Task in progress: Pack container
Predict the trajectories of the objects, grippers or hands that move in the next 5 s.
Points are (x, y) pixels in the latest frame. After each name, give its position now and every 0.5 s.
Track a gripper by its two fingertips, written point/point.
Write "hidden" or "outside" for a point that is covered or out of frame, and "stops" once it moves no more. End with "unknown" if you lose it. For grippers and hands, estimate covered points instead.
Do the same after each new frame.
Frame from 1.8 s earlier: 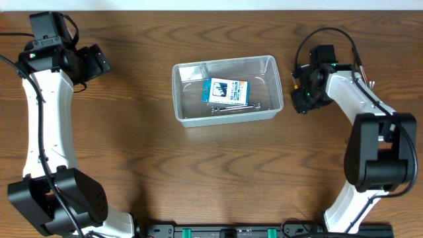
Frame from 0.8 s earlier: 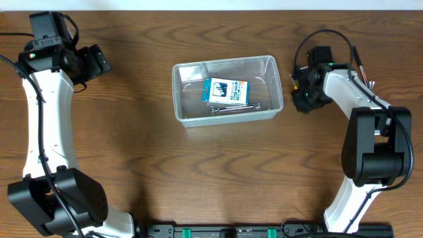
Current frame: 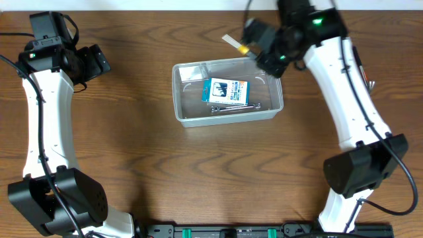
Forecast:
small tool with yellow collar and black handle: (247, 52) (240, 74) (233, 97) (228, 106) (225, 110) stops
robot's right gripper: (257, 67)/(260, 61) (239, 91)/(240, 86) (234, 109)/(242, 88) (247, 74)/(271, 53) (367, 53)/(405, 47) (370, 74)/(403, 71) (357, 85)/(385, 84) (354, 91)/(377, 91) (356, 90)/(381, 90) (356, 91)/(379, 91) (357, 95)/(371, 95)

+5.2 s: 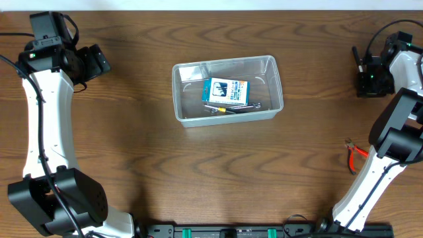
small hammer with black grip: (363, 72) (368, 58) hidden hidden hidden (220, 102) (229, 110) stops
robot's right gripper: (360, 95)/(367, 95) (371, 81)/(374, 81) (328, 13)/(331, 11) (239, 67)/(240, 64) (240, 99)/(241, 97) (245, 108)/(245, 106) (240, 115)/(248, 92) (259, 75)/(281, 54) (335, 63)/(376, 54) (342, 119)/(381, 122) (333, 145)/(367, 152)

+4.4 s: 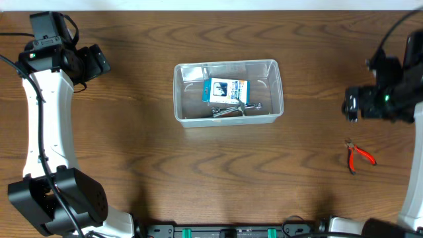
red-handled pliers: (360, 156) (360, 156) (360, 156) (360, 156) (360, 156) (360, 156) hidden (369, 54) (288, 44) (244, 58) (230, 81)
robot's right gripper: (343, 109)/(383, 110) (335, 142)/(368, 149) (331, 149)/(363, 155) (328, 152)/(359, 159) (329, 159)/(360, 167) (341, 160)/(349, 162) (347, 157)/(348, 158) (360, 75)/(361, 75) (283, 34)/(284, 33) (242, 70)/(243, 70) (236, 88)/(236, 87)

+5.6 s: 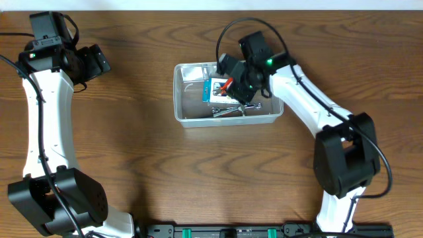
robot's left gripper: (69, 79)/(101, 64) (69, 79)/(101, 64) (69, 79)/(101, 64) (69, 79)/(101, 64) (45, 69)/(84, 52) (37, 150)/(84, 131) (85, 141)/(121, 130) (99, 141)/(132, 132) (103, 143)/(136, 135) stops
robot's right gripper: (230, 94)/(240, 78) (311, 4)/outside (316, 15)/(359, 9) (315, 25)/(357, 19) stops

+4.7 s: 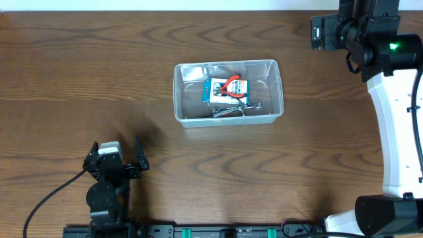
robot's right gripper: (315, 25)/(357, 19) (315, 25)/(357, 19) (316, 32)/(358, 25) (389, 64)/outside (392, 144)/outside (329, 131)/(369, 135) (313, 130)/(347, 134) (306, 135)/(342, 135) stops

